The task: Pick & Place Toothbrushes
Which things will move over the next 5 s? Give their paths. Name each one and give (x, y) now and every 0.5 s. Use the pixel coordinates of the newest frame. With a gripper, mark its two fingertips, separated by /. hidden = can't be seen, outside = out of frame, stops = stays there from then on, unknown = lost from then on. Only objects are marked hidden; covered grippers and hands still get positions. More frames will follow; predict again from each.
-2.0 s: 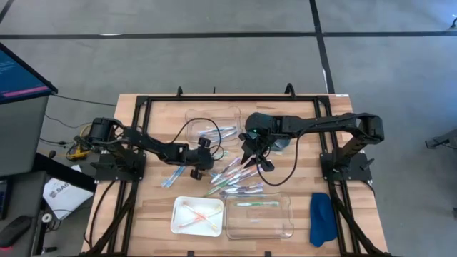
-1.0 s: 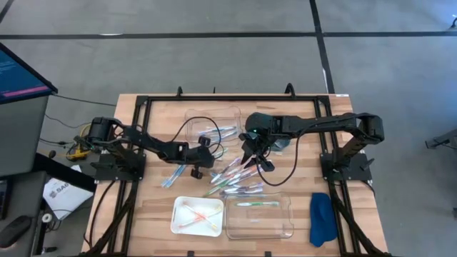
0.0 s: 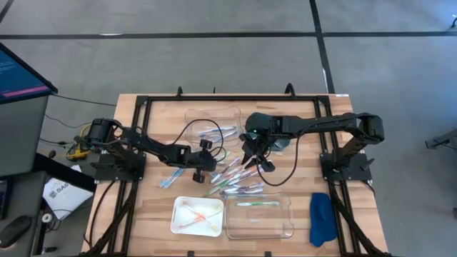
green and white toothbrush: (208, 164) (208, 164) (208, 164) (208, 164) (208, 164) (208, 164) (208, 164) (208, 164) (208, 164) (210, 161) (214, 153)

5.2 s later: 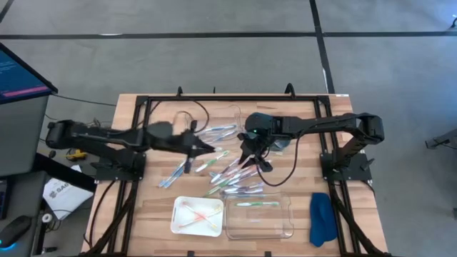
green and white toothbrush: (215, 149) (209, 151) (209, 153) (207, 158) (209, 170) (208, 173) (206, 174) (204, 172) (200, 170) (201, 168) (204, 167)
robot's left gripper: (215, 151)/(215, 151) (210, 153)/(210, 153) (211, 153)/(211, 154) (207, 159)/(207, 159) (206, 173)/(206, 174) (207, 174)/(206, 174) (204, 174)/(204, 175) (204, 173)/(203, 173) (198, 172)/(198, 172) (199, 169)/(199, 170) (202, 167)/(202, 168)
robot's right gripper: (241, 168)/(239, 165) (239, 176)/(236, 172) (240, 176)/(237, 173) (238, 183)/(234, 179) (234, 192)/(231, 188) (228, 189)/(225, 184) (218, 181)/(216, 173) (216, 186)/(211, 169) (213, 182)/(208, 165) (210, 178)/(207, 161) (209, 172)/(207, 155)

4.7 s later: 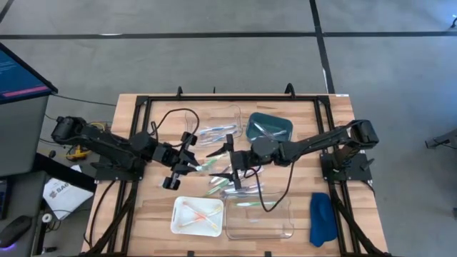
green and white toothbrush: (202, 168) (204, 166) (207, 164) (208, 163) (209, 163) (209, 162) (210, 160) (213, 158) (219, 155) (225, 151) (228, 148)
robot's left gripper: (201, 168)/(201, 169) (202, 168)/(202, 168) (207, 165)/(207, 165) (207, 164)/(207, 164) (209, 165)/(209, 165) (209, 164)/(209, 166) (212, 160)/(210, 166) (215, 158)/(213, 166) (216, 158)/(214, 166) (217, 152)/(216, 160) (218, 152)/(217, 160)
robot's right gripper: (209, 174)/(207, 157) (209, 172)/(208, 156) (210, 172)/(208, 156) (210, 172)/(209, 157) (210, 167)/(209, 161) (210, 166)/(210, 163) (210, 166)/(210, 163) (210, 166)/(209, 163) (214, 162)/(214, 159) (222, 158)/(221, 156) (221, 157)/(221, 154)

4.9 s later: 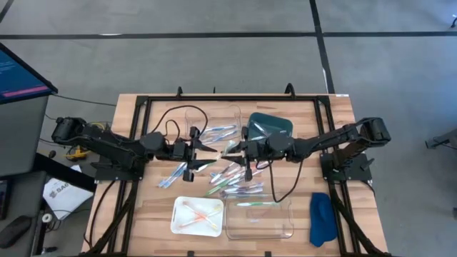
robot's left gripper: (218, 152)/(217, 161) (218, 150)/(218, 158) (219, 150)/(218, 158) (219, 150)/(218, 158) (219, 150)/(218, 158) (219, 150)/(218, 157) (219, 149)/(219, 157) (224, 149)/(224, 157) (224, 149)/(224, 156) (224, 151)/(224, 153) (224, 150)/(224, 152)

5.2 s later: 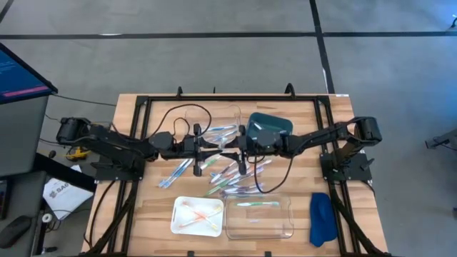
green and white toothbrush: (221, 143) (218, 144) (220, 145) (221, 149) (221, 159) (220, 163) (220, 163) stops
robot's left gripper: (223, 149)/(223, 151) (214, 147)/(214, 149) (215, 150)/(215, 152) (213, 153)/(213, 155) (214, 161)/(214, 163) (213, 165)/(213, 167) (211, 166)/(210, 168) (213, 165)/(212, 166) (215, 165)/(215, 167) stops
robot's right gripper: (220, 153)/(220, 147) (221, 155)/(222, 144) (224, 154)/(225, 144) (231, 152)/(232, 145) (235, 150)/(236, 144) (232, 142)/(233, 137) (230, 144)/(231, 138) (228, 151)/(228, 145) (231, 156)/(231, 151) (231, 159)/(231, 154) (226, 166)/(226, 160)

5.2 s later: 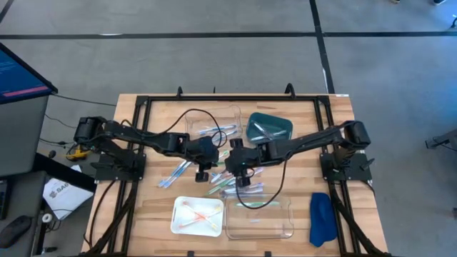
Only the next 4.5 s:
green and white toothbrush: (224, 163) (224, 163) (224, 163) (224, 163) (224, 163) (224, 163) (230, 166) (242, 170) (257, 185) (256, 214)
robot's left gripper: (217, 164)/(217, 165) (217, 164)/(217, 165) (217, 164)/(217, 166) (217, 164)/(217, 165) (217, 164)/(217, 165) (217, 163)/(217, 165) (217, 162)/(217, 166) (211, 158)/(211, 161) (202, 152)/(201, 155) (203, 155)/(203, 158)
robot's right gripper: (227, 168)/(226, 161) (227, 168)/(226, 160) (225, 165)/(225, 162) (227, 165)/(227, 162) (227, 164)/(227, 162) (228, 164)/(228, 163) (232, 165)/(232, 164) (240, 160)/(240, 159) (261, 183)/(261, 182) (266, 218)/(266, 217)

